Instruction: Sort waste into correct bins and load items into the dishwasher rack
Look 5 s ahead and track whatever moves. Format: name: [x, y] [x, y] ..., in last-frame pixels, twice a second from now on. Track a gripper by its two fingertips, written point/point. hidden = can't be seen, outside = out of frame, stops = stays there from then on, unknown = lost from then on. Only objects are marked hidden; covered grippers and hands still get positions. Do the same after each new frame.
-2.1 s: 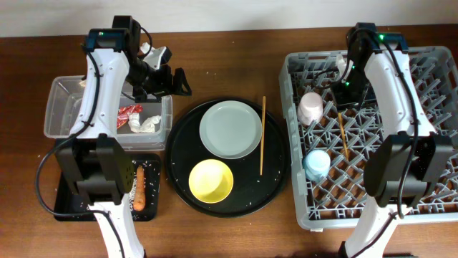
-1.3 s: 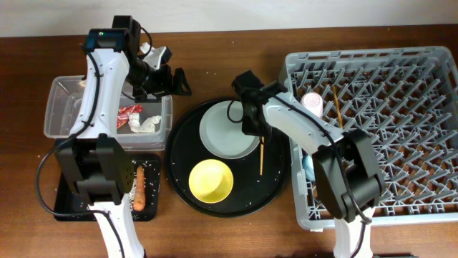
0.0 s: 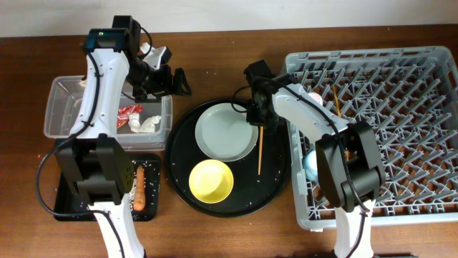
wooden chopstick: [261, 135] [268, 132] [341, 113] [341, 120] hidden [331, 129] stops
grey plate: [227, 132] [227, 132] [227, 132] [227, 132] [227, 132] [227, 132] [227, 132] [225, 122] [279, 111] [370, 104] [390, 102]
robot's right gripper: [260, 122]/[264, 123] [267, 121]/[267, 121] [359, 90]/[359, 90] [337, 100]/[353, 98] [253, 143]/[266, 140] [253, 162]/[278, 154] [246, 131]/[267, 128] [252, 128]/[252, 128] [402, 68]/[402, 68] [419, 76]/[419, 76] [313, 93]/[347, 77]

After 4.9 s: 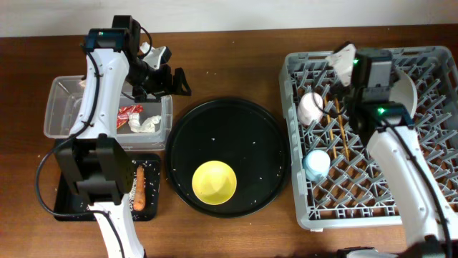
grey plate: [390, 102] [390, 102] [390, 102] [390, 102] [390, 102] [390, 102] [402, 100] [411, 103] [413, 106] [410, 106] [399, 99]
yellow bowl: [214, 183] [214, 183] [214, 183] [214, 183] [224, 172] [296, 135] [350, 123] [357, 127] stops
robot's right gripper: [349, 83]/[381, 64] [211, 184]/[227, 177] [196, 203]/[204, 198] [197, 203]/[203, 199] [202, 198]/[203, 198] [326, 113]/[326, 113] [361, 116]/[362, 123] [390, 128]/[405, 146] [435, 110]/[451, 131] [438, 120]/[443, 126] [436, 117]/[436, 118]

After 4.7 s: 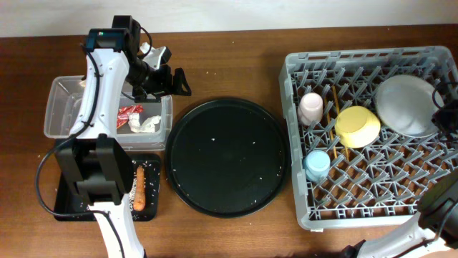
grey plate: [408, 105] [391, 93] [404, 94] [408, 103] [411, 111] [418, 114] [417, 114] [415, 105] [413, 93] [401, 91] [389, 99]
robot's right gripper: [436, 119]/[443, 128] [455, 99]/[455, 100] [440, 57]/[440, 57] [430, 73]/[430, 73] [407, 83]/[424, 71] [431, 115]/[437, 124] [450, 125]/[457, 134] [437, 128]/[437, 128] [443, 79]/[443, 79] [433, 55]/[433, 54] [396, 83]/[419, 68]

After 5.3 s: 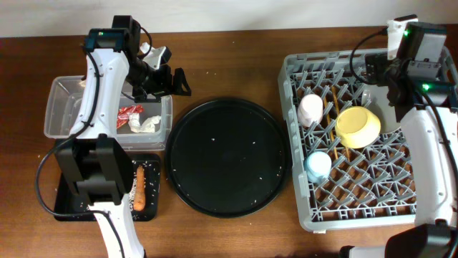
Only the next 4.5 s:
robot's left gripper: [162, 99]/[190, 93] [162, 99]/[190, 93] [162, 98]/[190, 92] [162, 99]/[190, 92] [101, 101]/[153, 119] [135, 136]/[174, 150] [129, 164]/[166, 168] [114, 164]/[153, 164] stops
robot's right gripper: [376, 61]/[420, 56] [347, 61]/[387, 58] [333, 153]/[381, 140] [307, 163]/[342, 154] stops

